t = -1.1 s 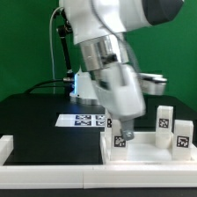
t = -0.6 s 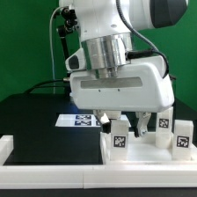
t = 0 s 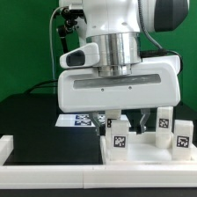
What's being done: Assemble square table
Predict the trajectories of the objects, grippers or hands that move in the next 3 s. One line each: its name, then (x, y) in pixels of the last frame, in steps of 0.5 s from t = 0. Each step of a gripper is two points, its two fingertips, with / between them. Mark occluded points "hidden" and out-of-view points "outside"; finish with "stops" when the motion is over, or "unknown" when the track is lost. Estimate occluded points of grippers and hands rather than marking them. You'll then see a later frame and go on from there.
gripper: (103, 135)/(139, 133) (111, 134)/(127, 135) (118, 132)/(123, 136) (121, 134)/(119, 138) (121, 134)/(119, 139) (123, 114)/(129, 119) (127, 99)/(133, 102)

